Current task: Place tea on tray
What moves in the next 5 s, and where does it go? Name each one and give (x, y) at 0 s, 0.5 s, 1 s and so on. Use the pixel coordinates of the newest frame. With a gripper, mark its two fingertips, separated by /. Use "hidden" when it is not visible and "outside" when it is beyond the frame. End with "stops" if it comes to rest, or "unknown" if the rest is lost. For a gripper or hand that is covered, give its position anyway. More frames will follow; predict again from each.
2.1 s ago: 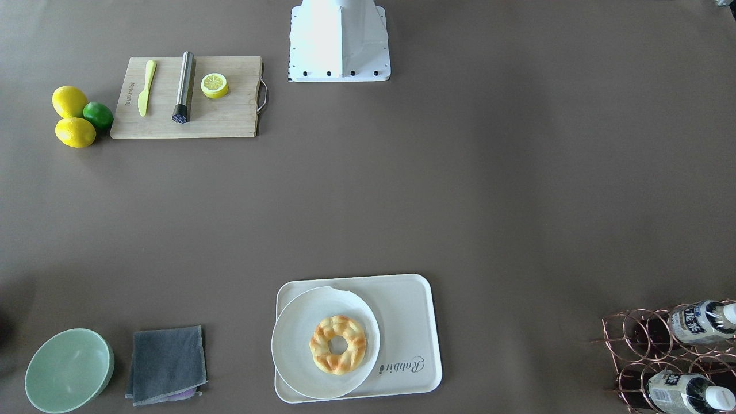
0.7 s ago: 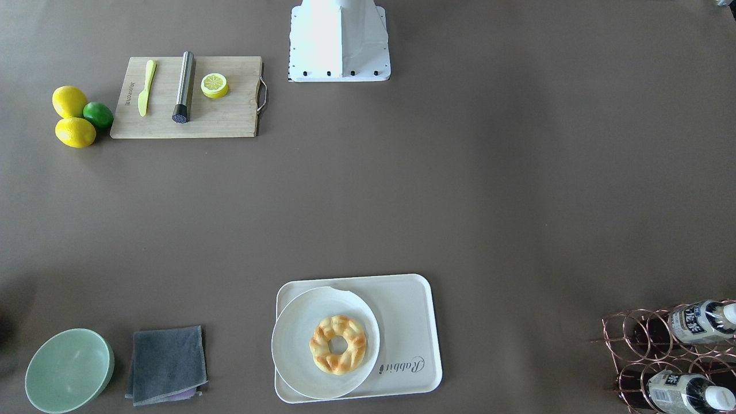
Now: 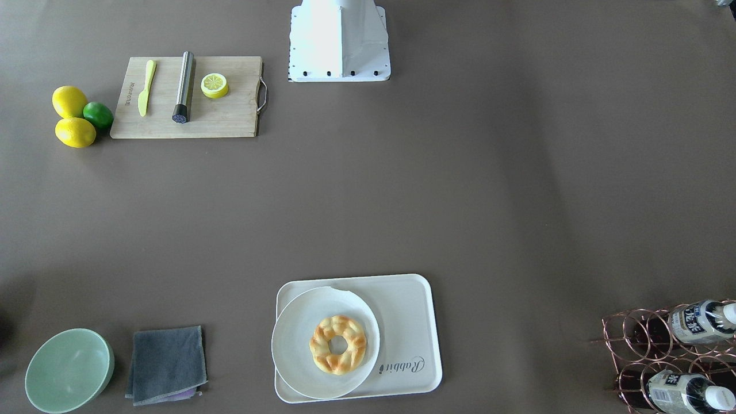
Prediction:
dark tea bottle with white cap: (684, 327) (684, 327) (684, 327) (684, 327) (684, 327) (684, 327) (684, 327) (687, 327) (695, 327) (706, 315) (719, 294)
robot's left gripper: outside outside outside outside outside outside/(724, 309) outside/(724, 315) outside/(718, 318) outside/(728, 325) outside outside

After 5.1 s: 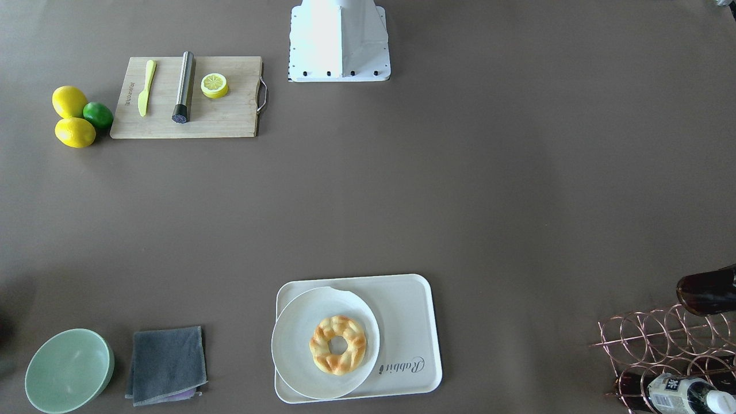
dark tea bottle with white cap: (722, 289) (610, 252) (498, 215) (434, 197) (375, 180) (346, 171) (344, 168) stops
robot's left gripper: outside outside (496, 200)/(476, 186) (361, 171)/(347, 159) (348, 161)/(336, 150) (342, 153)/(330, 143) (347, 155)/(330, 141) (359, 154)/(324, 126) (441, 177)/(400, 150) (643, 189)/(595, 174) outside
robot's right gripper: outside outside outside outside outside outside outside outside outside outside (32, 155)/outside

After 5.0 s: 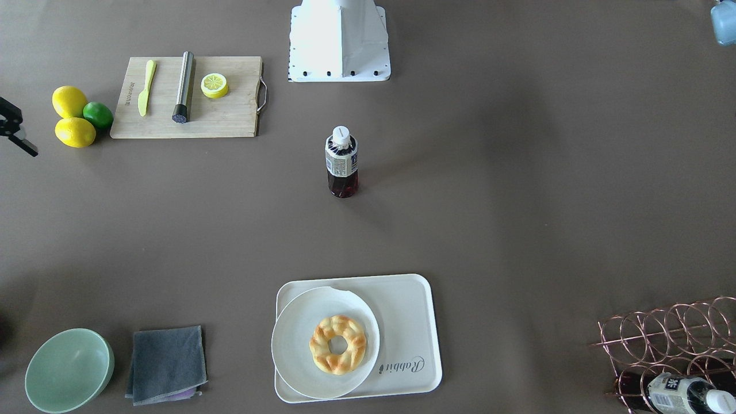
dark tea bottle with white cap: (342, 164) (342, 164) (342, 164) (342, 164) (342, 164) (342, 164) (343, 165) (347, 166) (350, 167) (353, 168) (381, 217)
robot's right gripper: (32, 155)/outside (204, 144)/(162, 185) (280, 118)/(249, 158) (342, 94)/(315, 129) (356, 103)/(328, 133) (351, 119)/(322, 146) (355, 125)/(328, 149) (351, 136)/(340, 146) (357, 136)/(345, 147) (382, 164)/(368, 174) (417, 230)/(401, 241)

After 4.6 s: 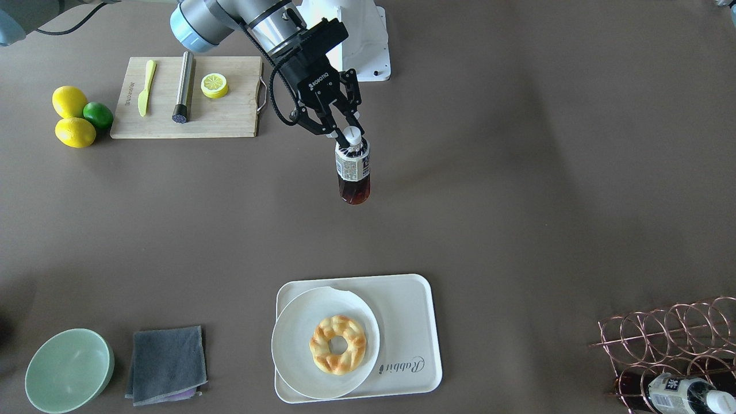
dark tea bottle with white cap: (353, 168) (388, 230) (410, 283) (410, 311) (405, 315) stops
robot's right gripper: (389, 177)/(375, 188) (425, 242)/(408, 253) (437, 286)/(420, 296) (426, 301)/(409, 312) (423, 303)/(406, 313) (427, 300)/(402, 315) (444, 287)/(393, 315) (397, 278)/(339, 309) (199, 238)/(136, 253) outside outside

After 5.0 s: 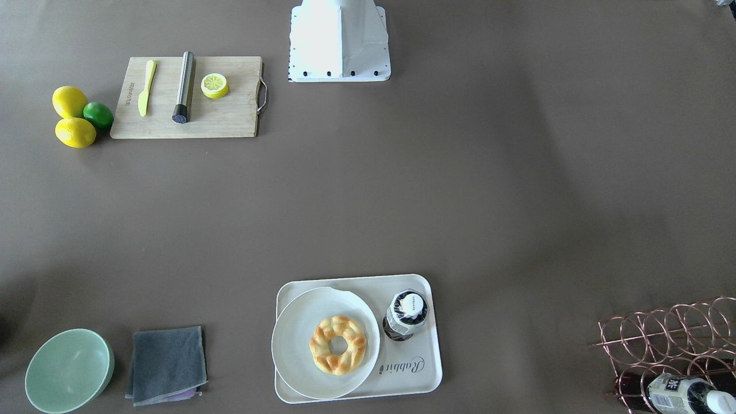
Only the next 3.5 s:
robot's left gripper: outside outside outside/(734, 111) stops

